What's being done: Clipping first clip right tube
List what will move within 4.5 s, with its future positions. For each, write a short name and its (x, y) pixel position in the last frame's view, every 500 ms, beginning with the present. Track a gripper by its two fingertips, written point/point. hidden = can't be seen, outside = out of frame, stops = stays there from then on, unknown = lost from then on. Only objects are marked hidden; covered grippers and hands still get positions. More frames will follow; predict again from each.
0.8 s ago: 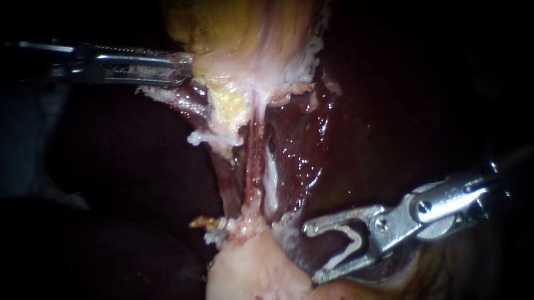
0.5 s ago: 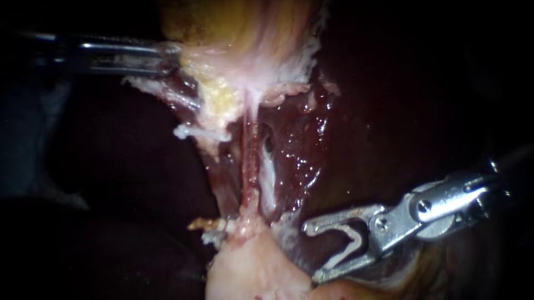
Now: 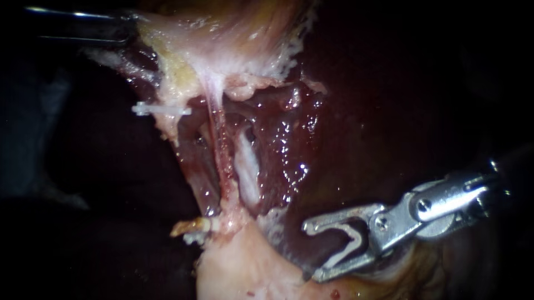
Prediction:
white surgical clip: (341, 245) (306, 216) (269, 196) (238, 193) (224, 211) (219, 229) (217, 243) (218, 240) (218, 234) (218, 230)
thin reddish tube: (222, 146) (222, 146) (222, 146) (222, 147) (220, 151) (216, 161) (213, 170) (215, 169) (217, 166) (218, 163)
right gripper: (305, 227)/(315, 277) (275, 199)/(276, 244) (244, 178)/(235, 224) (215, 177)/(202, 223) (198, 198)/(189, 242) (189, 215)/(188, 259) (184, 231)/(187, 275) (184, 234)/(186, 264) (184, 230)/(185, 248) (184, 227)/(184, 239)

